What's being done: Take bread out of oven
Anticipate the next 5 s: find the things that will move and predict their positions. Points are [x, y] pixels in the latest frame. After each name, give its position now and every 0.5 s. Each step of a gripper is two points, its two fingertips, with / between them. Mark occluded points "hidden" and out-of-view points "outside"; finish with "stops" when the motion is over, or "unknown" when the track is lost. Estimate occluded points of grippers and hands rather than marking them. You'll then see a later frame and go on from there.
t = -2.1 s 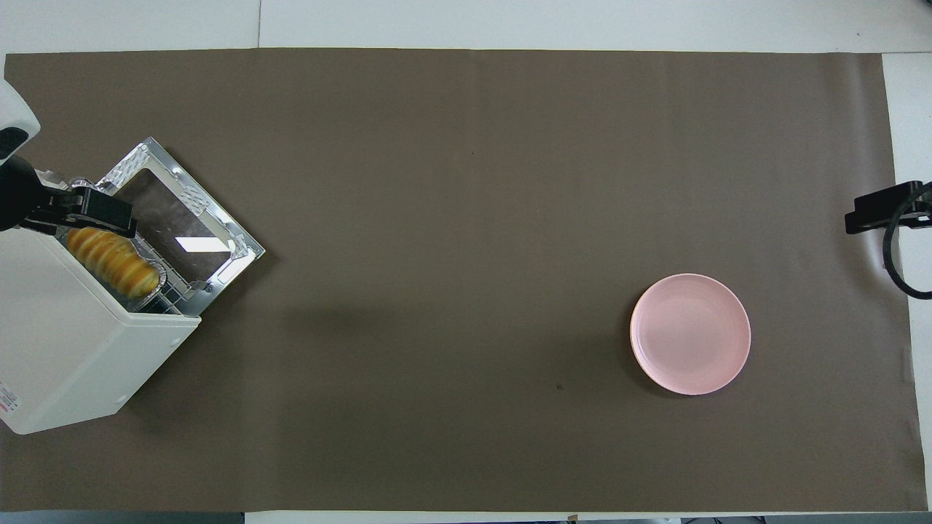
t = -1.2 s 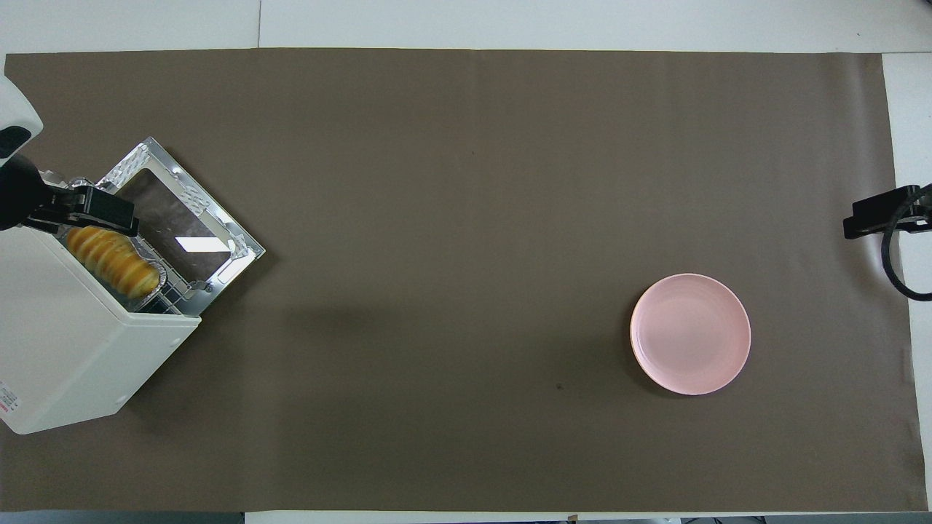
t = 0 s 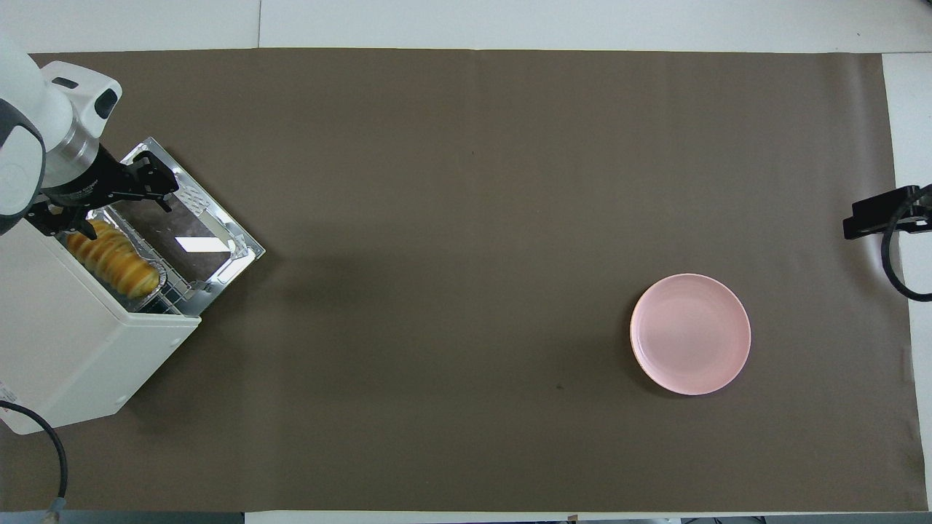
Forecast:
aluminium foil tray: [111, 265] [111, 265] [111, 265] [111, 265] [111, 265] [111, 265] [113, 264] [125, 257] [156, 243] [245, 237] [305, 236]
golden ridged bread roll: [114, 261] [114, 261] [114, 261] [114, 261] [114, 261] [114, 261] [116, 260] [129, 252] [164, 230] [255, 221] [318, 221]
robot's left gripper: [161, 205]/[91, 231] [160, 194]/[101, 229] [163, 205]/[108, 238] [162, 209]/[108, 242] [165, 216]/[119, 244] [164, 224]/[130, 244] [158, 228]/[130, 245] [143, 234]/[142, 234] [173, 200]/[173, 201] [282, 200]/[281, 200] [336, 197]/[335, 197]

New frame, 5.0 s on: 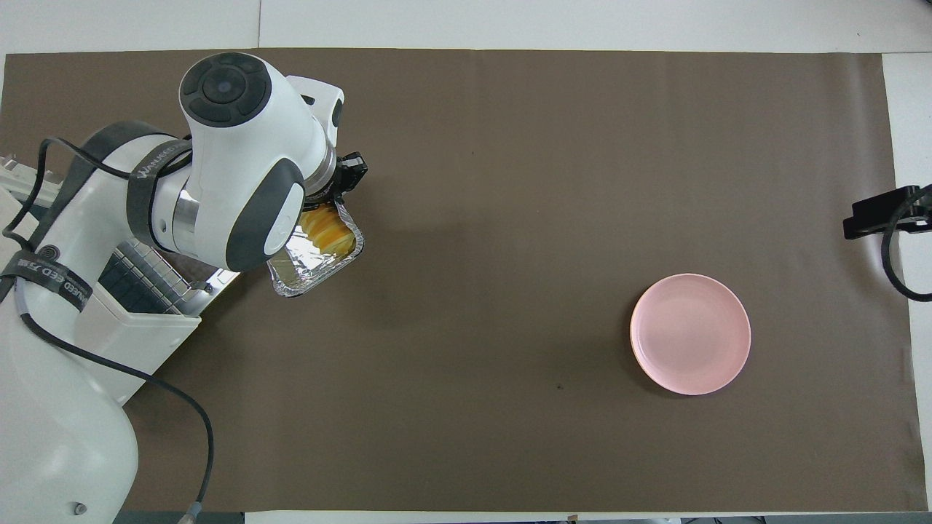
aluminium foil tray: [304, 236] [350, 233] [389, 229] [421, 252] [441, 267] [453, 277] [453, 285] stops
golden ridged bread roll: [317, 221] [361, 230] hidden hidden [456, 274] [466, 283] stops
robot's left gripper: [336, 197]/[335, 197] [378, 212]/[377, 212] [429, 240]/[428, 240] [458, 271]/[457, 270] [476, 280]/[475, 280] [491, 289]/[490, 289] [497, 291]/[487, 291] [514, 261]/[460, 261] [426, 197]/[363, 198] [276, 168]/[207, 165] [228, 175]/[157, 175]
robot's right gripper: outside/[853, 229] outside/[853, 229] outside/[854, 229] outside/[855, 230] [929, 241]/[846, 239] [926, 243]/[843, 243] [921, 249]/[838, 249] [908, 246]/[826, 248] [747, 233]/[673, 244] [629, 225]/[567, 236] [548, 232]/[491, 239]

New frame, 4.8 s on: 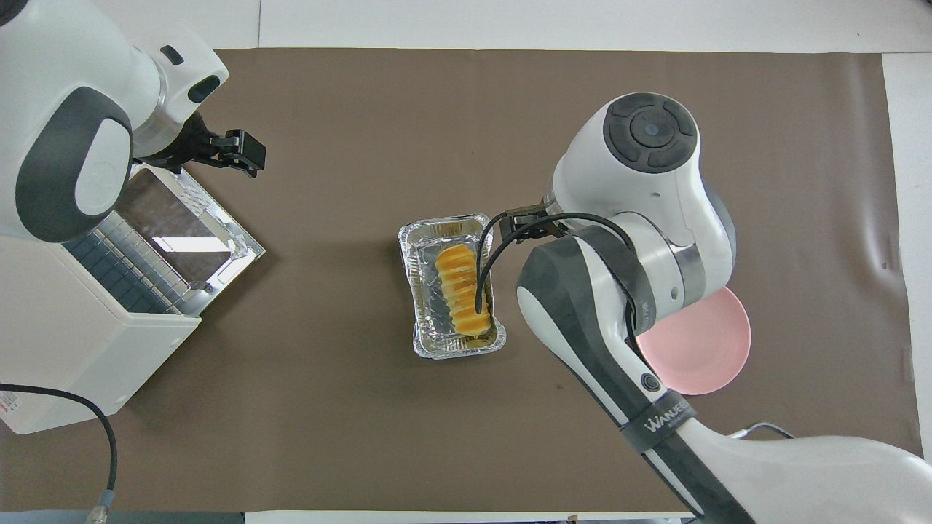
aluminium foil tray: [451, 287] [451, 287] [451, 287] [451, 287] [451, 287] [451, 287] [456, 284] [464, 274] [521, 226] [600, 204] [679, 199]
golden ridged bread roll: [463, 290] [463, 290] [463, 290] [463, 290] [463, 290] [463, 290] [469, 288] [476, 280] [529, 233] [604, 210] [680, 205]
robot's left gripper: [248, 168]/[178, 166] [195, 198]/[123, 195] [159, 243]/[84, 236] [161, 250]/[87, 243] [142, 247]/[66, 242] [146, 243]/[72, 240] [156, 238]/[83, 234] [161, 232]/[89, 229] stops
robot's right gripper: [579, 228]/[521, 236] [530, 235]/[474, 239] [524, 252]/[470, 250] [517, 262]/[468, 257] [516, 280]/[477, 277] [517, 287]/[485, 285] [506, 287]/[496, 287] [502, 287]/[501, 286] [554, 233]/[553, 233] [678, 191]/[677, 191] [735, 198]/[734, 198]

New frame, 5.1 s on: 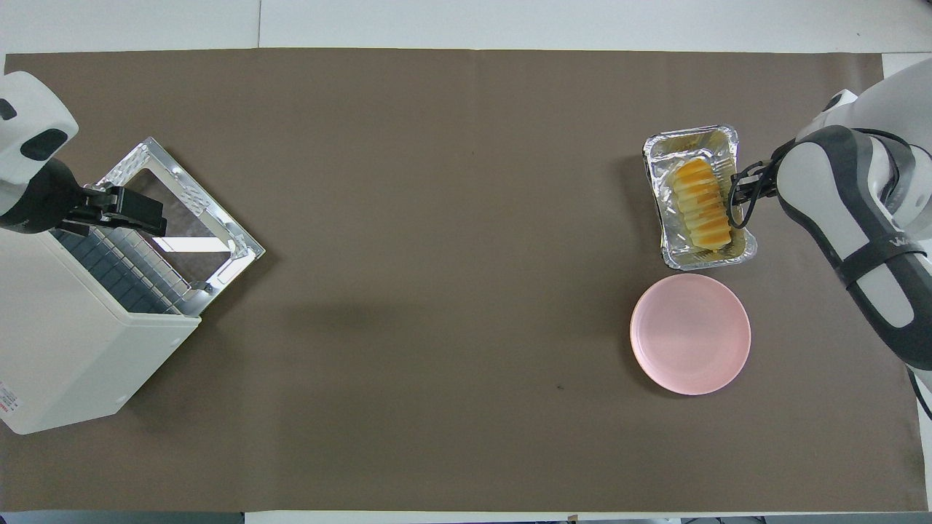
golden ridged bread roll: [699, 204] [692, 213] [693, 214] [693, 214] [693, 214] [692, 214] [691, 215] [705, 229] [742, 287] [734, 337] [709, 340]
robot's right gripper: [735, 199]/[734, 199] [725, 208]/[724, 208] [744, 199]/[712, 202] [723, 198]/[675, 203] [714, 200]/[667, 213] [705, 207]/[669, 220] [694, 211]/[688, 214] [705, 214]/[701, 216] [746, 279]/[742, 280] [740, 332]/[736, 333] [714, 336]/[710, 337]

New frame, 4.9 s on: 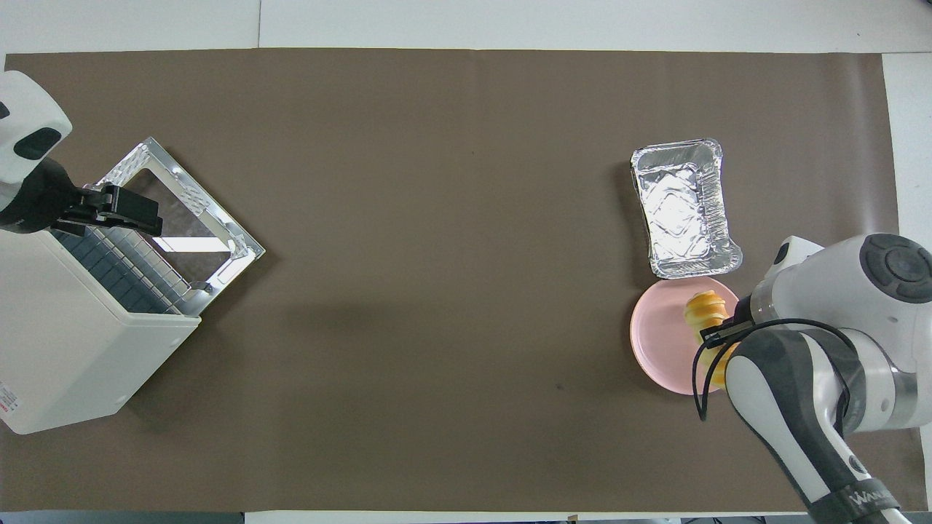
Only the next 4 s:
golden ridged bread roll: [712, 341] [694, 336] [684, 337] [676, 339] stops
robot's right gripper: [719, 335]/[715, 337] [698, 335]/[695, 336] [689, 334]/[686, 336] [699, 328]/[671, 337] [745, 282]/[685, 299] [803, 244]/[731, 263] [846, 241]/[770, 257] [859, 231]/[782, 242] [867, 238]/[790, 248]

